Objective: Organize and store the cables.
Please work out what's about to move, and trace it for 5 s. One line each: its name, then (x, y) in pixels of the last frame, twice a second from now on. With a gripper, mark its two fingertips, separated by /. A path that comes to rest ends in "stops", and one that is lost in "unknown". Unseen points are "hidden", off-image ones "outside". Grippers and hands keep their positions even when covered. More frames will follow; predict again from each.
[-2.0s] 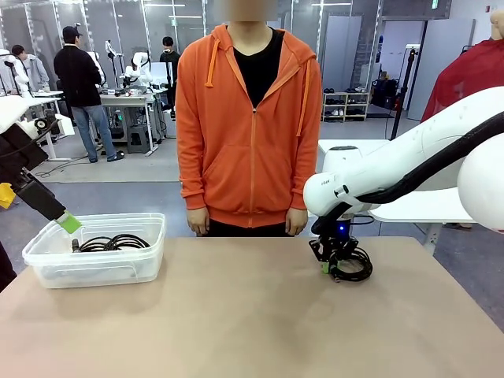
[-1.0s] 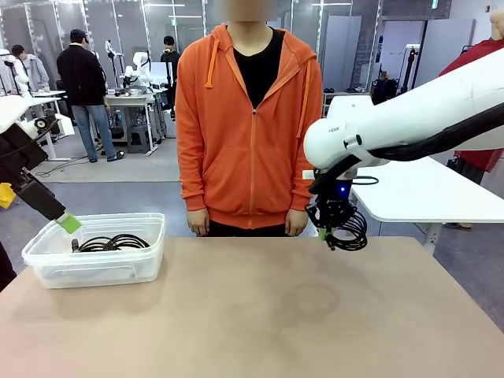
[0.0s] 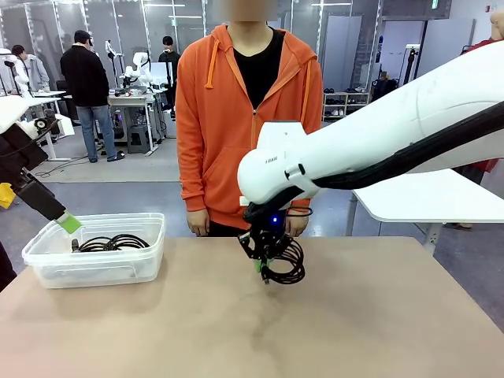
coiled black cable: (283, 262) (274, 283) (269, 290) stops
robot's left gripper: (73, 228)/(60, 213) (73, 228)/(60, 213) (73, 228)/(60, 213) (73, 228)/(60, 213) (73, 228)/(60, 213) (73, 228)/(60, 213) (73, 228)/(60, 213) (107, 236)/(87, 222) (175, 244)/(143, 236) (230, 266)/(193, 262) (241, 275)/(204, 271)
robot's right gripper: (265, 267)/(259, 267) (255, 288)/(249, 288) (257, 294)/(238, 295) (261, 287)/(235, 287) (284, 258)/(252, 261) (336, 238)/(312, 245) (383, 219)/(368, 229) (411, 220)/(413, 236) (423, 230)/(433, 252) (425, 228)/(429, 247) (424, 231)/(423, 247)

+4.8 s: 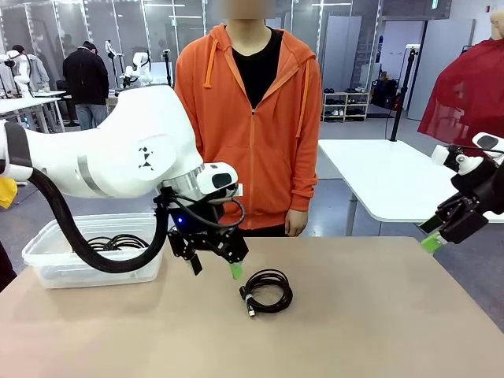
robot's left gripper: (239, 274)/(202, 270) (240, 276)/(203, 272) (241, 282)/(204, 279) (247, 290)/(207, 289) (261, 291)/(222, 293) (261, 291)/(225, 293) (264, 289)/(228, 291) (261, 289)/(226, 291) (261, 288)/(226, 290) (263, 293)/(228, 297) (258, 298)/(234, 301)

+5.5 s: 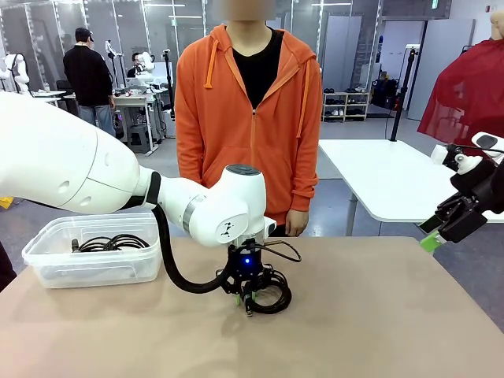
coiled black cable: (267, 291) (268, 289) (262, 263) (252, 245) (250, 244) (220, 213) (179, 203) (135, 211) (126, 225) (128, 235) (126, 242)
robot's left gripper: (251, 299)/(243, 300) (251, 299)/(246, 299) (250, 271)/(245, 272) (232, 246)/(227, 246) (233, 246)/(228, 246) (215, 223)/(210, 223) (160, 201)/(156, 200) (121, 211)/(117, 210) (111, 223)/(107, 221) (116, 231)/(108, 227) (119, 233)/(102, 226)

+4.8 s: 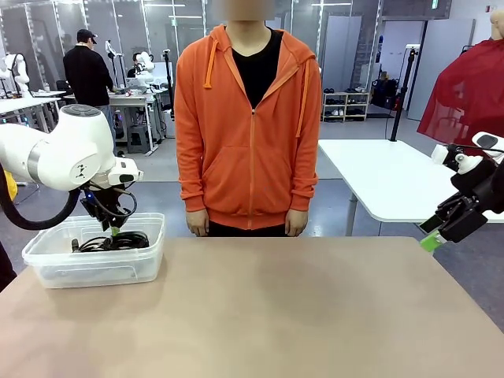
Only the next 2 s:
robot's left gripper: (117, 233)/(104, 227) (124, 231)/(101, 222) stops

